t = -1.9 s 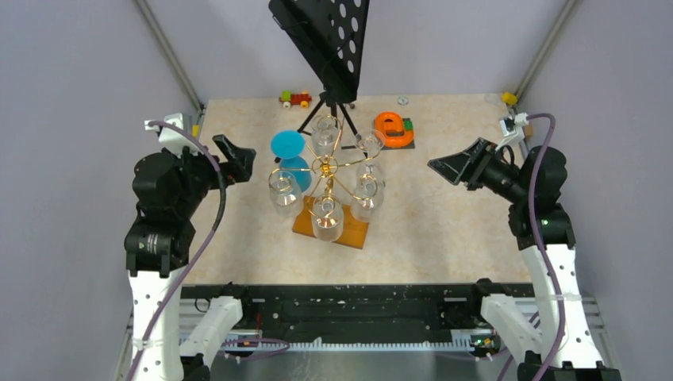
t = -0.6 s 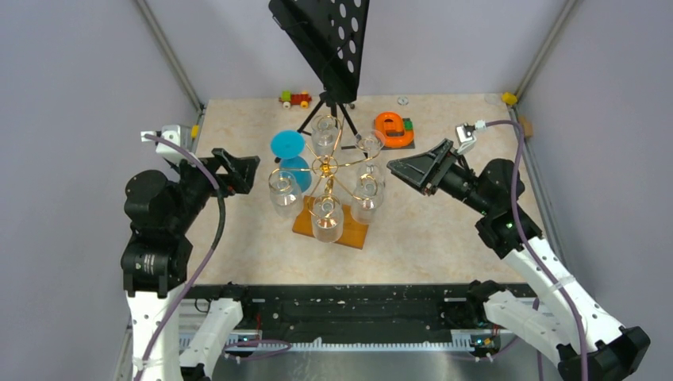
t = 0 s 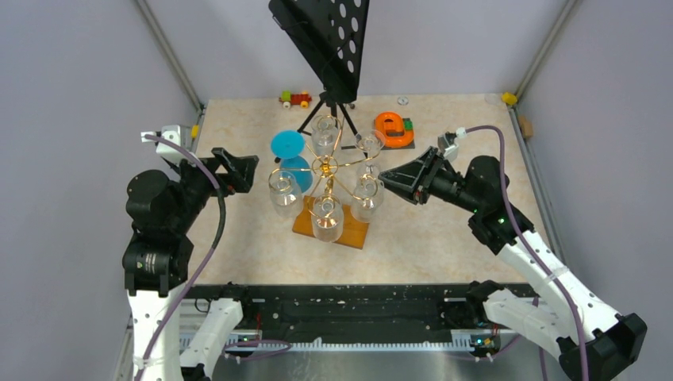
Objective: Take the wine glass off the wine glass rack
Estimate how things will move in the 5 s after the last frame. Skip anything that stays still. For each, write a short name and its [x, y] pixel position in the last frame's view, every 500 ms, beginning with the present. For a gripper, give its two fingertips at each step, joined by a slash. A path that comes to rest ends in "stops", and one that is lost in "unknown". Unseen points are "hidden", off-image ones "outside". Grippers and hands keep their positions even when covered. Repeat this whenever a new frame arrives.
clear wine glass: [365, 199] [364, 199] [361, 198] [365, 195] [365, 195] [365, 184] [368, 185] [372, 187] [367, 195] [360, 196] [356, 187]
robot's right gripper: [380, 175]/[381, 181] [378, 178]/[379, 183] [377, 185]/[377, 186] [374, 184]/[375, 184] [370, 184]/[370, 184] [374, 176]/[374, 176] [374, 175]/[374, 175] [378, 181]/[378, 181] [375, 182]/[375, 182] [364, 186]/[365, 186] [358, 176]/[359, 177]

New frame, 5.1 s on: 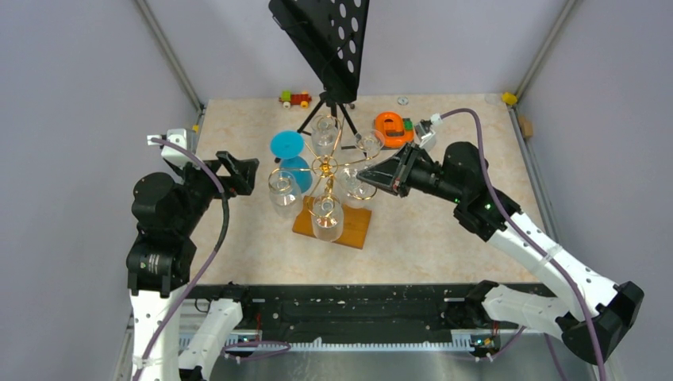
clear wine glass: [355, 185] [361, 170] [379, 168] [416, 147] [453, 126] [422, 110] [407, 100] [394, 107] [387, 113] [385, 116] [378, 114]
robot's left gripper: [222, 160]/[256, 159] [222, 159]/[256, 158] [243, 156]/[273, 166] [285, 134]/[298, 151] [375, 131]/[382, 142] [383, 105]/[384, 101] [384, 105]/[376, 93] [377, 111]/[369, 105] [365, 113]/[361, 112] [361, 119]/[360, 119] [368, 109]/[368, 109]
robot's right gripper: [358, 175]/[358, 175] [366, 161]/[367, 161] [388, 162]/[388, 163] [414, 163]/[414, 163] [462, 125]/[462, 125] [442, 100]/[442, 100] [434, 97]/[434, 97] [428, 102]/[427, 102] [428, 108]/[427, 108] [429, 109]/[420, 113] [452, 118]/[429, 133]

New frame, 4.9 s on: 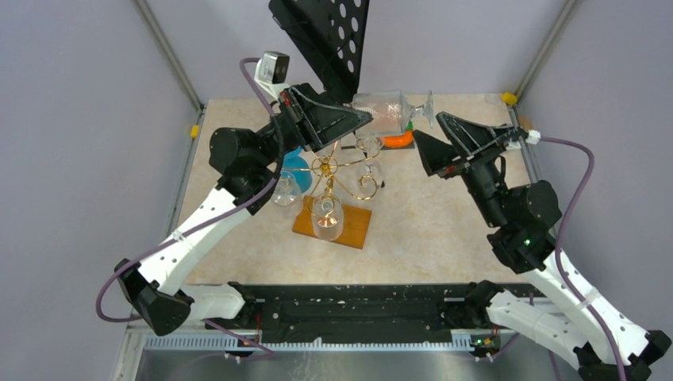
clear wine glass: [387, 113] [349, 118] [249, 118] hidden [218, 177] [220, 184] [221, 190] stops
robot's left gripper: [368, 113]/[367, 113] [339, 123]/[339, 123] [244, 118]/[244, 118] [225, 137]/[226, 137] [230, 174]/[230, 173] [231, 182]/[231, 182] [224, 182]/[236, 176] [197, 151]/[225, 138] [201, 132]/[232, 123] [223, 127]/[249, 128] [242, 129]/[263, 135]
robot's right gripper: [440, 113]/[416, 129] [474, 135]/[462, 148] [430, 148]/[432, 160] [424, 154]/[428, 165] [425, 165]/[432, 175] [409, 173]/[416, 185] [399, 175]/[410, 187] [391, 166]/[407, 177] [388, 128]/[404, 143] [375, 131]/[383, 140] [373, 134]/[375, 137]

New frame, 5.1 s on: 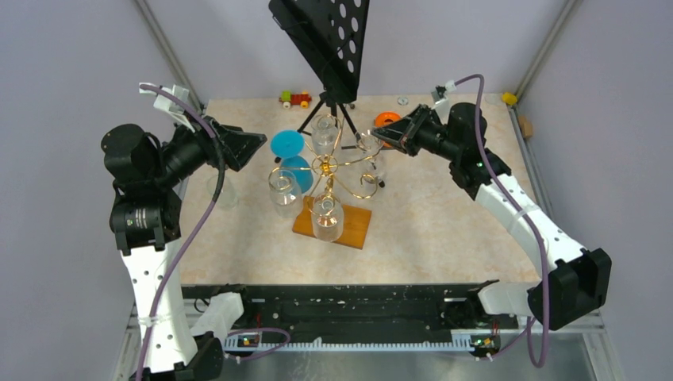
clear wine glass: [371, 161] [373, 158] [375, 158] [367, 164] [352, 153] [368, 141] [384, 129] [392, 138] [396, 151] [399, 161] [399, 162]
robot's left gripper: [243, 129]/[264, 135] [243, 127]/[264, 134] [245, 129]/[265, 137] [244, 130]/[265, 138] [241, 130]/[263, 138] [246, 134]/[268, 145] [283, 142]/[295, 161] [355, 133]/[365, 157] [388, 135]/[393, 168] [407, 145]/[407, 163] [414, 155]/[413, 160]
robot's right gripper: [374, 132]/[374, 132] [377, 133]/[377, 133] [381, 135]/[381, 135] [369, 140]/[369, 141] [355, 134]/[355, 134] [355, 118]/[355, 118] [389, 103]/[389, 104] [419, 111]/[419, 112] [417, 135]/[417, 135] stops

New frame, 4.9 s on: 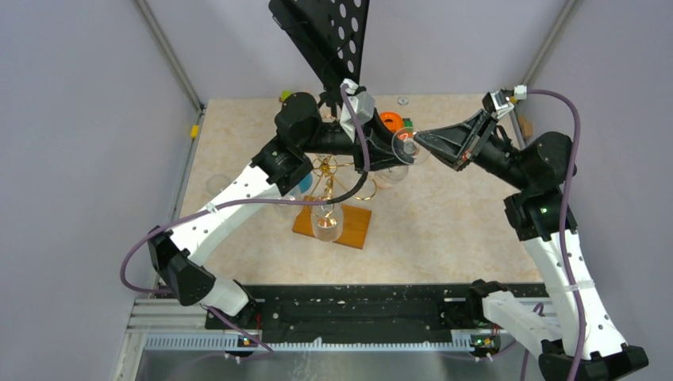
clear wine glass: [399, 161] [400, 165] [405, 137] [414, 119] [417, 115] [418, 114] [419, 117] [423, 121] [448, 102] [480, 95] [466, 125]
robot's left gripper: [414, 153]/[413, 160] [416, 157]/[416, 157] [414, 116]/[414, 116] [409, 81]/[409, 81] [407, 76]/[407, 76] [401, 81]/[401, 82] [404, 85]/[404, 86] [403, 86]/[404, 90] [400, 86]/[404, 107] [365, 87]/[387, 104] [237, 106]/[270, 103]
robot's right gripper: [416, 134]/[416, 135] [421, 127]/[417, 138] [452, 130]/[453, 140] [449, 147]/[444, 150] [456, 154]/[443, 148] [455, 146]/[445, 142] [451, 145]/[443, 141] [449, 142]/[448, 141] [466, 131]/[465, 131] [511, 111]/[511, 111] [458, 132]/[458, 132]

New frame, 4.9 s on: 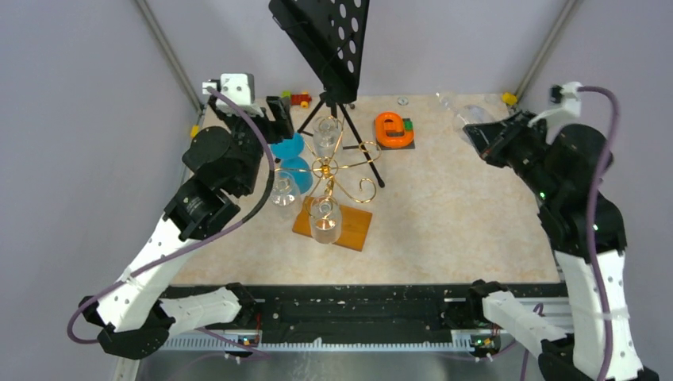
clear wine glass: [470, 118] [447, 155] [432, 172] [423, 170] [419, 165] [419, 162] [419, 162] [419, 162] hidden hidden hidden
robot's left gripper: [254, 97]/[287, 98] [213, 142]/[244, 136] [199, 158]/[231, 151] [201, 159]/[233, 153] [207, 158]/[240, 156] [216, 161]/[248, 162] [235, 170]/[260, 169] [247, 177]/[270, 176] [244, 172]/[268, 171] stops
robot's right gripper: [468, 126]/[469, 126] [441, 164]/[442, 164] [425, 171]/[426, 171] [417, 166]/[418, 166] [407, 157]/[416, 155] [401, 139]/[419, 137] [403, 130]/[419, 132] [379, 166]/[388, 165] [329, 197]/[338, 194] [321, 192]/[334, 191] [321, 198]/[336, 197]

